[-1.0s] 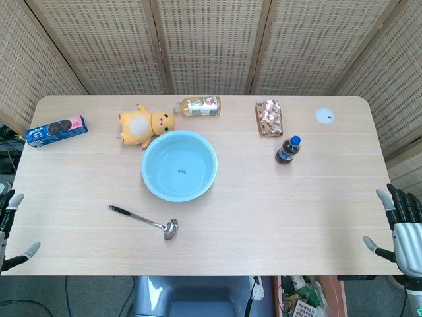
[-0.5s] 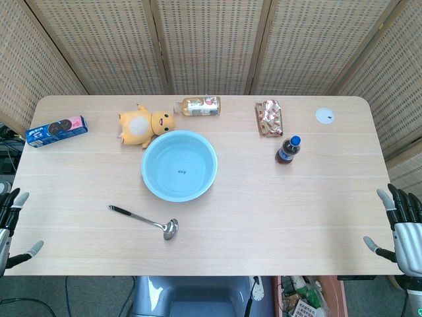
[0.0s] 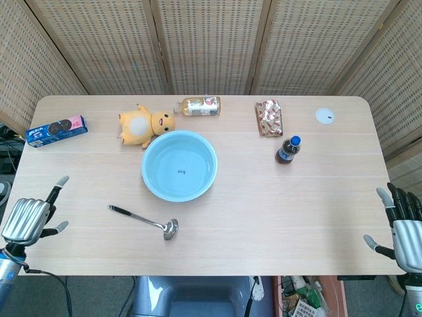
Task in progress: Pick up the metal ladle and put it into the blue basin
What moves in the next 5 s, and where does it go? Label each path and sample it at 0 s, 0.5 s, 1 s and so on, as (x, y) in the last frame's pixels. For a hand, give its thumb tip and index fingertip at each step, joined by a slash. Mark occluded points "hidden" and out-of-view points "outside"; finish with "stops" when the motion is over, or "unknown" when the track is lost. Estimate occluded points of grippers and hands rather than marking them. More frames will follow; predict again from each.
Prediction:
metal ladle with black handle: (148, 221) (148, 221) (148, 221) (148, 221) (148, 221) (148, 221) (146, 223) (149, 215) (155, 201) (162, 178) (169, 156)
left robot hand: (67, 223)/(68, 177) (92, 221)/(102, 199) (107, 216)/(113, 201) (117, 217)/(123, 205) (121, 217)/(127, 206) (124, 217)/(130, 209) (123, 216)/(129, 209) (123, 208)/(127, 201) (126, 195)/(129, 188) (131, 173)/(134, 166) (139, 151)/(142, 145)

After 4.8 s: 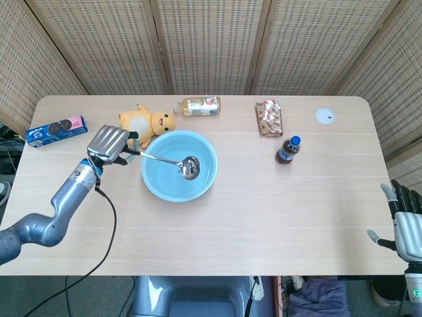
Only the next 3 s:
metal ladle with black handle: (165, 160) (174, 151) (175, 154) (174, 157) (175, 158) (176, 155) (175, 153)
left robot hand: (134, 155)/(136, 149) (148, 145)/(151, 139) (151, 147)/(155, 141) (151, 150)/(155, 144) (152, 150)/(156, 144) (151, 146)/(155, 140) (148, 144)/(152, 138)

